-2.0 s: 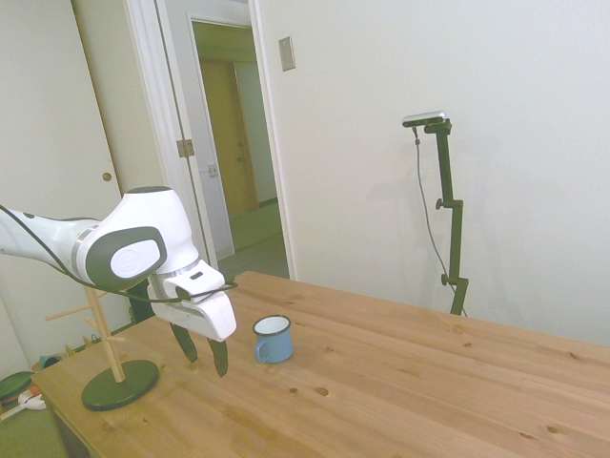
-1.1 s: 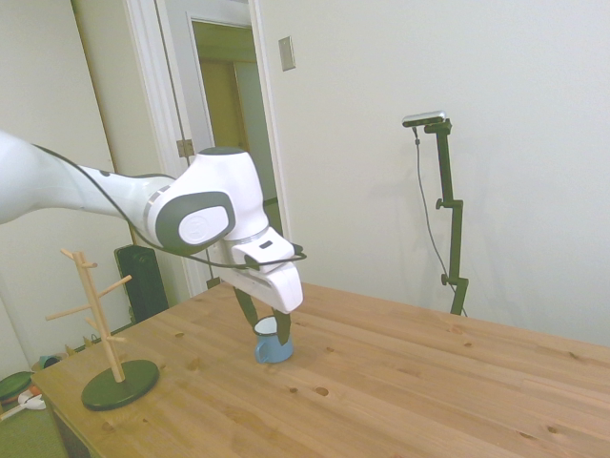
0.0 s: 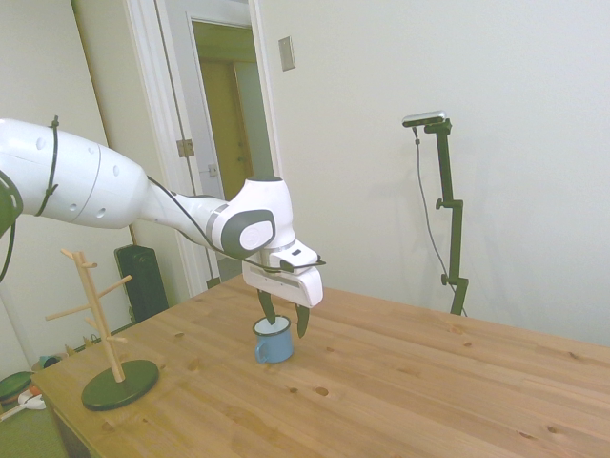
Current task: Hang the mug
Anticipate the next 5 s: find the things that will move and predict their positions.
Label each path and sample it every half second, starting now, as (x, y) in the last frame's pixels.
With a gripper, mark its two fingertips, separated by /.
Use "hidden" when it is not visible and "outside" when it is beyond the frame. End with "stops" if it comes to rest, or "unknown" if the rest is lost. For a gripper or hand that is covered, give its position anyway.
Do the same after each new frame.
blue mug: (273, 340) (273, 340) (273, 340) (267, 339) (253, 338) (238, 337) (214, 328) (174, 306) (139, 282) (124, 264) (123, 257)
gripper: (300, 331)/(274, 320) (302, 340)/(277, 330) (302, 340)/(277, 330) (296, 342)/(279, 336) (289, 341)/(285, 340) (277, 343)/(277, 343) (231, 342)/(231, 342) (193, 320)/(193, 320) (155, 285)/(155, 285) (138, 267)/(138, 267) (144, 259)/(144, 259)

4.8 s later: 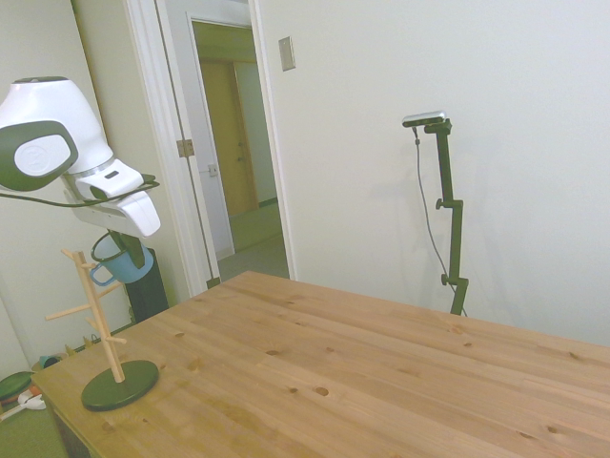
blue mug: (123, 258) (124, 255) (125, 252) (123, 253) (120, 255) (117, 257) (115, 261) (113, 265) (114, 268) (108, 282) (105, 291)
gripper: (141, 262)/(141, 262) (149, 257)/(149, 257) (144, 257)/(144, 257) (137, 257)/(137, 257) (134, 257)/(134, 257) (137, 259)/(137, 259) (137, 264)/(137, 264) (133, 268)/(133, 268) (132, 271)/(132, 271) (136, 275)/(128, 271) (141, 278)/(119, 269)

